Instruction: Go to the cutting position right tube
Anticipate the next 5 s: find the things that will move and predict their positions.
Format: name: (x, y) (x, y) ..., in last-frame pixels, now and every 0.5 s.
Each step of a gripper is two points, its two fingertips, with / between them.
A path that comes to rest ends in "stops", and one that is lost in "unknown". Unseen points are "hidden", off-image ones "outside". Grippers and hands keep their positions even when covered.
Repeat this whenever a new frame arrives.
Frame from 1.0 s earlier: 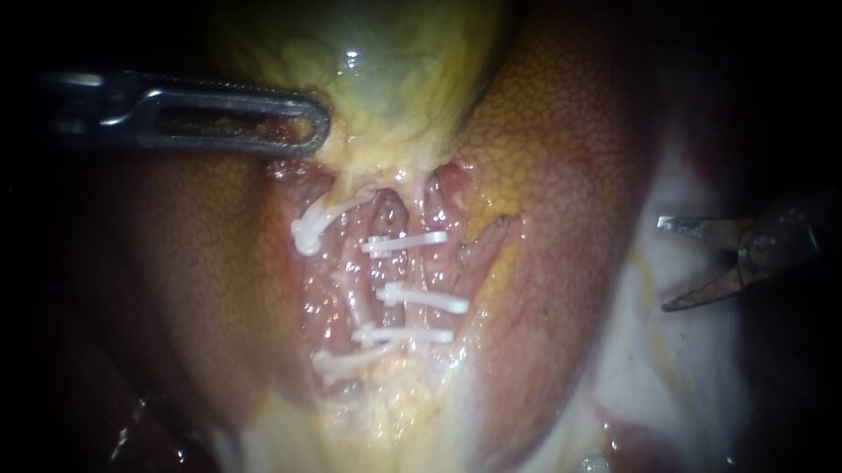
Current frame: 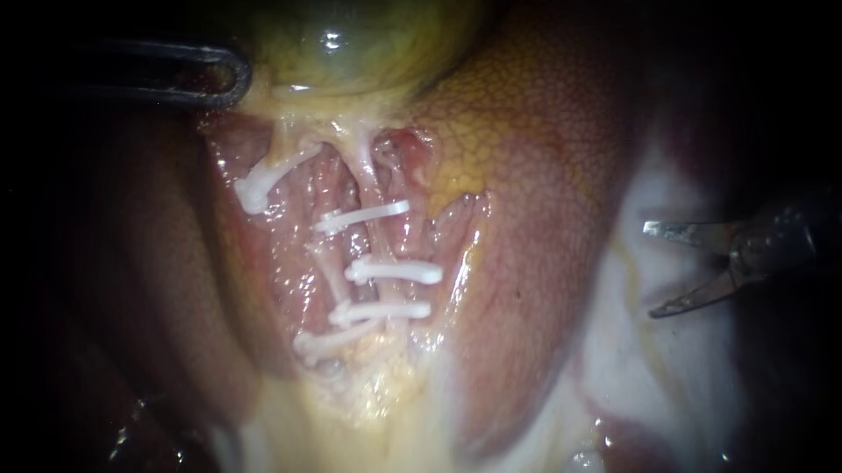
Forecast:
left gripper: (250, 79)/(247, 67) (253, 80)/(250, 68) (256, 80)/(253, 69) (260, 81)/(257, 70) (262, 81)/(260, 70) (264, 81)/(261, 70) stops
right gripper: (643, 227)/(650, 314) (585, 224)/(592, 311) (524, 221)/(530, 304) (461, 216)/(459, 283) (428, 220)/(418, 279) (411, 226)/(397, 278) (376, 239)/(375, 290) (321, 246)/(342, 297) (284, 245)/(319, 294) (279, 245)/(318, 294) (275, 244)/(317, 294)

